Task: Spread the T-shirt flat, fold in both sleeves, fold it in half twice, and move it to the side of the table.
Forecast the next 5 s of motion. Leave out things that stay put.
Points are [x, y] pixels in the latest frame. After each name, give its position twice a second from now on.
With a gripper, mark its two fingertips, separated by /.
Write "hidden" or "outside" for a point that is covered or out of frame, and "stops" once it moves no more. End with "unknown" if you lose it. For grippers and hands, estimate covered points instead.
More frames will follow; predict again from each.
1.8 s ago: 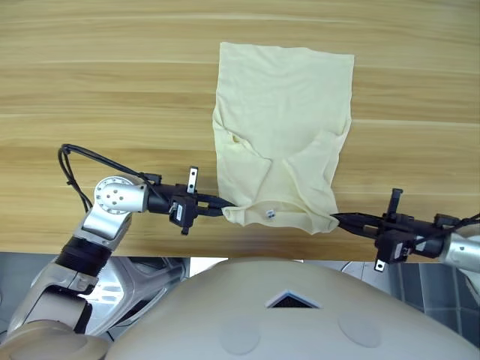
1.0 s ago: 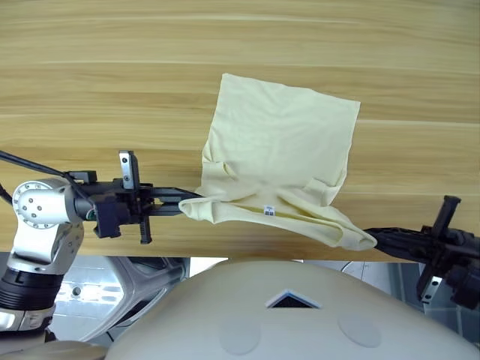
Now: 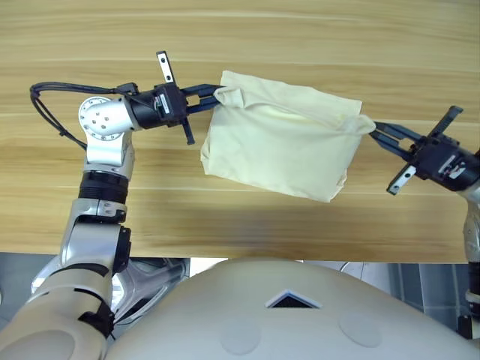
pale yellow T-shirt: [283, 135] [284, 132] [284, 128] [284, 128] [282, 127] [280, 124] [277, 122] [296, 124] [320, 127] [339, 130] [352, 131]
left gripper: [227, 87]/[226, 94] [236, 87]/[235, 93] [244, 86]/[244, 92] [246, 87]/[248, 99] [232, 72]/[240, 94] [207, 47]/[225, 79] [183, 22]/[209, 64] [197, 33]/[215, 63] [220, 53]/[226, 64] [227, 59]/[228, 63] [224, 56]/[227, 63]
right gripper: [368, 121]/[365, 128] [351, 117]/[349, 123] [333, 113]/[332, 119] [332, 110]/[329, 118] [342, 90]/[329, 108] [356, 60]/[329, 91] [369, 29]/[330, 74] [379, 67]/[352, 98] [388, 121]/[379, 132] [397, 140]/[395, 143] [398, 131]/[396, 136]

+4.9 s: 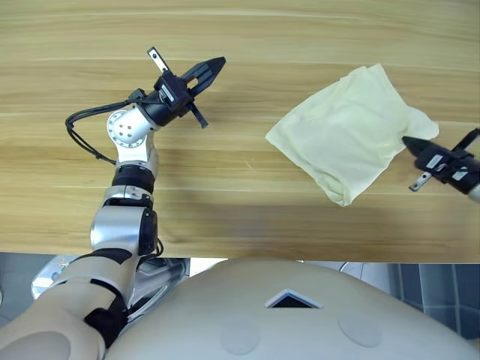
pale yellow T-shirt: [352, 131] [353, 132] [354, 134] [355, 134] [355, 134] [346, 120] [330, 127] [314, 134] [296, 142] [275, 150] [275, 150]
left gripper: [224, 56]/[226, 61] [224, 55]/[232, 71] [224, 53]/[237, 82] [223, 51]/[241, 87] [225, 52]/[243, 88] [226, 54]/[244, 90] [230, 57]/[247, 92] [234, 59]/[250, 94] [237, 61]/[252, 95] stops
right gripper: [403, 136]/[402, 139] [378, 112]/[373, 122] [353, 88]/[344, 104] [362, 70]/[349, 90] [404, 96]/[389, 112] [381, 74]/[367, 93] [379, 82]/[367, 101] [376, 89]/[366, 109] [357, 115]/[350, 134] [313, 168]/[312, 186] [335, 142]/[330, 160]

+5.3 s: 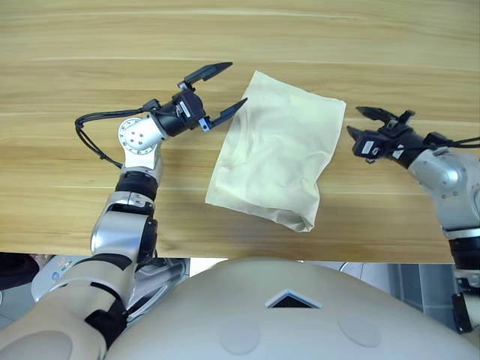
pale yellow T-shirt: [275, 150] [268, 152] [262, 154] [261, 154] [261, 154] [261, 154] [261, 154] [261, 154] [261, 154] [261, 154] [261, 162]
left gripper: [233, 63]/[247, 97] [234, 64]/[249, 98] [235, 65]/[250, 99] [195, 57]/[210, 102] [197, 168]/[193, 205] [213, 193]/[206, 224] [223, 185]/[215, 220] [228, 186]/[220, 219] [228, 199]/[222, 217] [227, 205]/[221, 213] [224, 216]/[219, 222]
right gripper: [355, 107]/[347, 126] [330, 98]/[325, 119] [307, 90]/[306, 113] [395, 88]/[383, 109] [394, 168]/[385, 188] [346, 206]/[344, 226] [324, 198]/[322, 223] [310, 196]/[310, 223] [300, 212]/[302, 227] [300, 220]/[301, 225] [315, 223]/[315, 227]

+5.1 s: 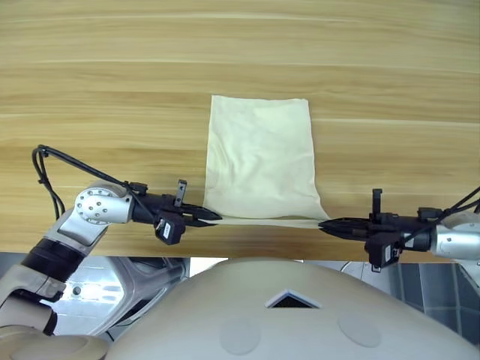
pale yellow T-shirt: [261, 164] [265, 161] [268, 159] [271, 154] [269, 136] [269, 123] [265, 115] [257, 110] [257, 110] [260, 110] [358, 91]
left gripper: [223, 218]/[219, 224] [229, 190]/[225, 197] [235, 163]/[230, 171] [238, 135]/[234, 144] [234, 108]/[233, 115] [226, 89]/[230, 100] [190, 64]/[190, 79] [138, 26]/[131, 32] [172, 36]/[170, 38] [201, 49]/[199, 50] [193, 51]/[191, 52]
right gripper: [318, 223]/[319, 228] [323, 196]/[324, 200] [328, 168]/[328, 173] [330, 140]/[330, 145] [320, 111]/[320, 116] [323, 95]/[317, 103] [363, 80]/[347, 90] [427, 30]/[396, 44] [297, 41]/[288, 51] [260, 78]/[260, 83] [379, 81]/[376, 83]

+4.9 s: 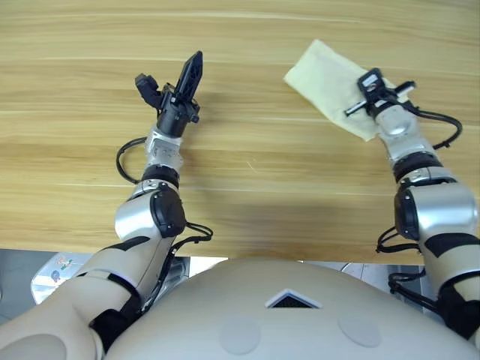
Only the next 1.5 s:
pale yellow T-shirt: [347, 90] [403, 96] stops
left gripper: [201, 51]/[199, 51] [161, 53]/[159, 54] [149, 56]/[147, 56] [155, 56]/[153, 56]
right gripper: [363, 78]/[361, 81] [443, 92]/[439, 93] [450, 79]/[446, 80] [336, 79]/[334, 81]

